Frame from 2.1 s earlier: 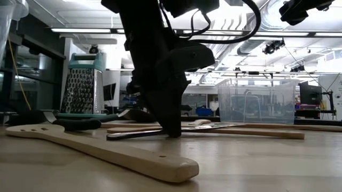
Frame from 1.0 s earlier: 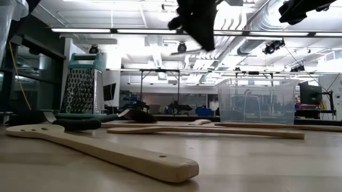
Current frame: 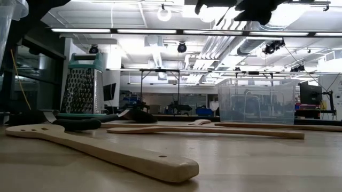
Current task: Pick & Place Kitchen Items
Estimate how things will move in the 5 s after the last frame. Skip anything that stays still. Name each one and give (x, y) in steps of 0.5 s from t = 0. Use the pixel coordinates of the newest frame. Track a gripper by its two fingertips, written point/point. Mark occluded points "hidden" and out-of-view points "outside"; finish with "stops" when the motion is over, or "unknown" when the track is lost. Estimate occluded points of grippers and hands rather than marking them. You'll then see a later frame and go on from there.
metal table knife: (226, 13) (228, 11) (231, 8) (233, 7) (234, 8) (235, 9) (236, 11) (239, 18) (242, 26) (246, 37) (251, 54)
robot's left gripper: (234, 3)/(235, 2) outside outside outside outside outside (234, 2)/(234, 2) (231, 5)/(231, 5) (213, 13)/(213, 13) (211, 14)/(211, 14) (221, 10)/(221, 10)
robot's right gripper: (235, 11)/(234, 20) (220, 5)/(221, 15) (219, 9)/(220, 13) (220, 11)/(220, 11) (220, 13)/(220, 14) (221, 16)/(221, 16) (224, 17)/(224, 17) (234, 12)/(234, 12) (237, 27)/(237, 27) (243, 57)/(243, 58) (249, 70)/(249, 70)

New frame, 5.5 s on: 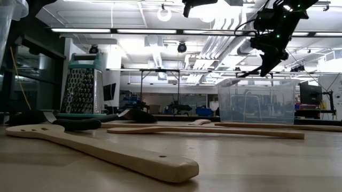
metal table knife: (256, 70) (253, 81) (253, 81) (254, 82) (256, 96) (259, 118) stops
robot's left gripper: outside outside (181, 11)/(181, 11) (151, 26)/(151, 26) (150, 27)/(150, 27) (150, 27)/(150, 27) (135, 54)/(141, 48) (122, 78)/(130, 73) (112, 98)/(121, 95) (108, 106)/(119, 104) (104, 116)/(118, 116)
robot's right gripper: (262, 76)/(262, 76) (263, 83)/(263, 83) (263, 84)/(263, 84) (263, 84)/(263, 84) (263, 84)/(264, 84) (262, 82)/(265, 84) (260, 67)/(265, 69) (252, 44)/(255, 48) (250, 41)/(254, 45) (249, 38)/(252, 43) (249, 38)/(252, 42)

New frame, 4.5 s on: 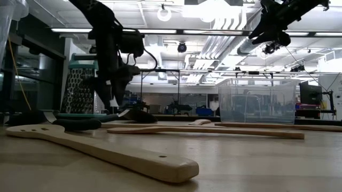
black serving spoon: (120, 117) (120, 117) (120, 117) (123, 113) (141, 93) (169, 55) (177, 31) (178, 16) (179, 12) (181, 10) (182, 10)
robot's left gripper: (108, 106)/(119, 104) (104, 116)/(118, 116) (103, 120)/(114, 121) (106, 120)/(112, 120) (138, 93)/(143, 89) (173, 56)/(176, 49) (184, 30)/(184, 22) (183, 19)/(184, 13) (184, 15)/(184, 9) (185, 8)/(185, 2) (185, 10)/(185, 1)
robot's right gripper: (249, 38)/(252, 43) (249, 38)/(252, 42) (249, 37)/(251, 42) (249, 36)/(251, 41) (248, 30)/(248, 35) (241, 24)/(239, 28) (216, 18)/(215, 24) (195, 21)/(196, 27) (187, 19)/(188, 30) (182, 19)/(182, 29) (183, 20)/(183, 25)

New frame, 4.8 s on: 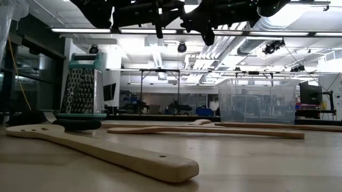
black serving spoon: (182, 10) (183, 11) (197, 22) (231, 13) (270, 4) hidden hidden hidden hidden hidden hidden
robot's left gripper: (185, 8)/(185, 2) (186, 11)/outside (176, 10)/outside outside outside outside outside outside outside outside outside
robot's right gripper: (182, 20)/(182, 25) (188, 21)/(189, 26) (213, 23)/(214, 27) (259, 6)/(259, 12) outside outside outside outside outside outside outside

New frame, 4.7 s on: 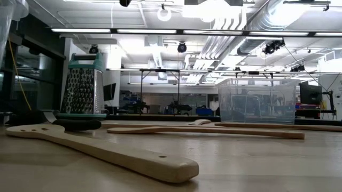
robot's left gripper: outside outside (155, 6)/outside (120, 52)/(123, 40) (91, 71)/(81, 63) (75, 93)/(56, 87) (61, 106)/(33, 99) (71, 112)/(44, 110) (67, 116)/(37, 114) (59, 124)/(39, 123) (51, 124)/(45, 124)
robot's right gripper: outside outside outside (289, 9)/(283, 26) (251, 22)/(251, 33) (242, 36)/(244, 44) (241, 35)/(241, 44) (241, 33)/(240, 43) stops

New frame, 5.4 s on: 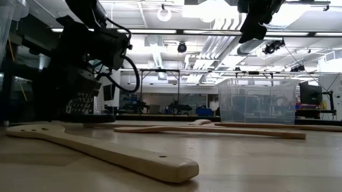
black spatula: (56, 115) (67, 93) (105, 70) (143, 46) (182, 22) (191, 21) (199, 20) (198, 19) (203, 20) (215, 20) (233, 18)
robot's left gripper: (45, 118)/(39, 117) (68, 97)/(63, 95) (135, 67)/(134, 67) (186, 31)/(187, 27) (198, 15)/(197, 11) (209, 9)/(207, 5) (210, 8)/(208, 4) (210, 8)/(209, 3) (210, 10)/(209, 3) (211, 18)/(209, 1) (196, 19)/(198, 8)
robot's right gripper: (241, 32)/(240, 42) (241, 31)/(240, 42) (240, 27)/(237, 38) (234, 15)/(229, 28) (225, 5)/(220, 18) outside/(210, 3) outside outside outside outside outside

